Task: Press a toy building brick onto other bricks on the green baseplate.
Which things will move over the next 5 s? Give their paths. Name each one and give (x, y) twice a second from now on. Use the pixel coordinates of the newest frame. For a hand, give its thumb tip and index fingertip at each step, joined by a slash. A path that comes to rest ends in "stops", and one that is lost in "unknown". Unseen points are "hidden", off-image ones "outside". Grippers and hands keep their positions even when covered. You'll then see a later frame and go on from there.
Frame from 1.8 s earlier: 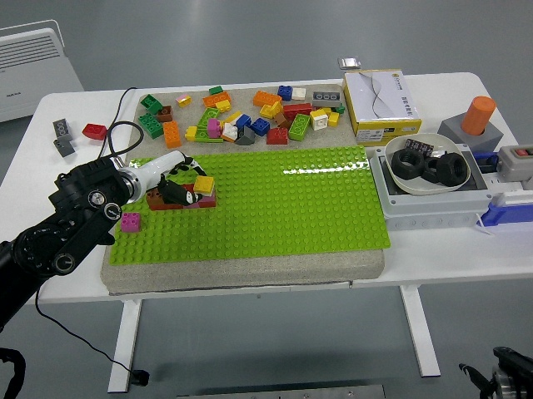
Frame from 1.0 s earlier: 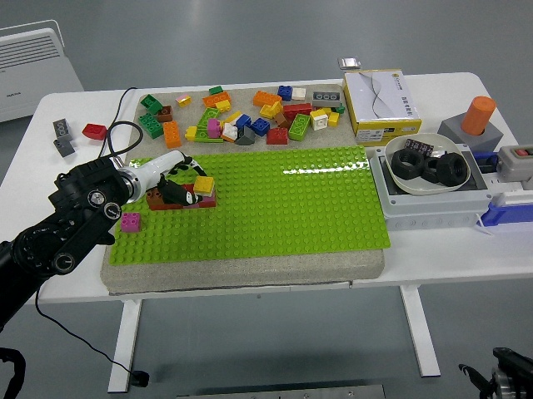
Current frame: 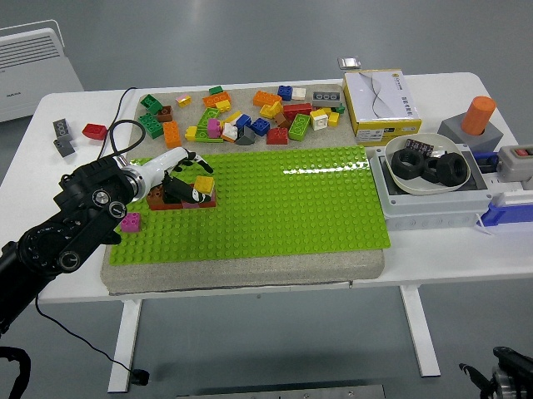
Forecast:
left robot hand: (211, 199)/(212, 172) (211, 197)/(211, 171) (214, 191)/(212, 157) (215, 181)/(207, 142) (214, 193)/(196, 164) (216, 206)/(199, 179) (218, 209)/(202, 182) (218, 211)/(203, 184) (217, 206)/(203, 179) (208, 170)/(193, 144) (162, 173)/(152, 145)

